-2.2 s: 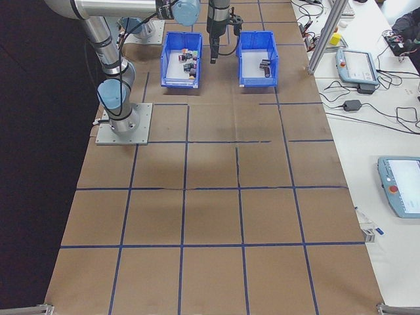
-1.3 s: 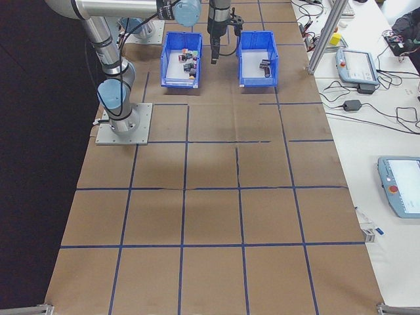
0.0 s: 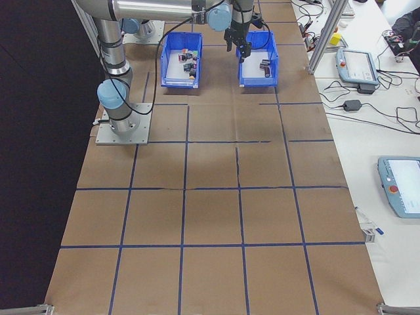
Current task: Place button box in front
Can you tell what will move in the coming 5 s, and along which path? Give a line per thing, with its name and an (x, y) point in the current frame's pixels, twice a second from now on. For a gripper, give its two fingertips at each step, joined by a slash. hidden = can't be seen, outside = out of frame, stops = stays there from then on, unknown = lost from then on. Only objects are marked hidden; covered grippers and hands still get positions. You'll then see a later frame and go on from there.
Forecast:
blue bin with coloured buttons: (182, 60) (182, 60) (182, 60) (182, 60) (182, 60) (182, 60) (182, 60) (182, 59) (189, 52) (218, 39) (234, 43)
blue bin with dark cylinders: (258, 59) (258, 59) (258, 59) (258, 59) (258, 59) (263, 58) (268, 56) (274, 55) (286, 71) (286, 99) (273, 109)
robot's left gripper: (185, 0)/(198, 8) (172, 17)/(188, 22) (163, 31)/(178, 33) (159, 36)/(175, 38) (157, 41)/(172, 43) (157, 47)/(172, 48) (163, 53)/(171, 53) (167, 54)/(167, 54) (176, 44)/(176, 44) (199, 33)/(199, 33) (223, 41)/(223, 41)
robot's right gripper: (229, 51)/(241, 62) (228, 44)/(244, 49) (225, 42)/(242, 43) (230, 42)/(246, 41) (231, 49)/(245, 49) (238, 52)/(241, 52) (242, 51)/(244, 51) (252, 48)/(254, 48) (266, 67)/(268, 67) (266, 91)/(268, 91) (251, 103)/(253, 103)

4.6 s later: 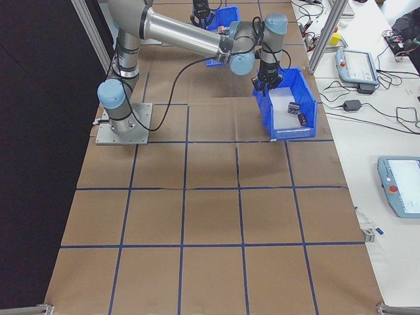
blue bin with coloured buttons: (224, 36) (237, 45) (249, 54) (256, 60) stops
blue bin with dark cylinders: (286, 104) (270, 110) (255, 115) (243, 117) (236, 115) (227, 110) (216, 101) (206, 93) (202, 84) (200, 76) (198, 69)
robot's left gripper: (203, 34)/(203, 34) (227, 43)/(227, 43) (237, 53)/(238, 53) (236, 56)/(240, 55) (232, 54)/(247, 54) (232, 50)/(247, 50) (229, 31)/(244, 33) (219, 2)/(231, 8) outside outside outside
robot's right gripper: (264, 94)/(266, 94) (247, 105)/(249, 105) (231, 107)/(234, 107) (221, 106)/(224, 106) (216, 105)/(218, 105) (205, 101)/(207, 101) (191, 94)/(193, 94) (185, 84)/(187, 84) (180, 74)/(183, 74) (178, 67)/(181, 67) (180, 61)/(183, 61)

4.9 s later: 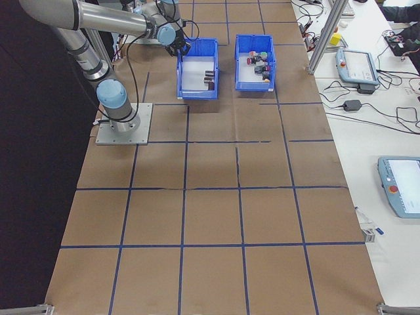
robot's right gripper: (180, 62)/(183, 62) (181, 62)/(184, 62) (176, 62)/(192, 61) (179, 57)/(195, 56) (188, 46)/(205, 45) (204, 53)/(220, 54) (217, 61)/(233, 65) (231, 58)/(243, 66) (232, 53)/(236, 66) (225, 50)/(224, 64) (221, 54)/(219, 67)

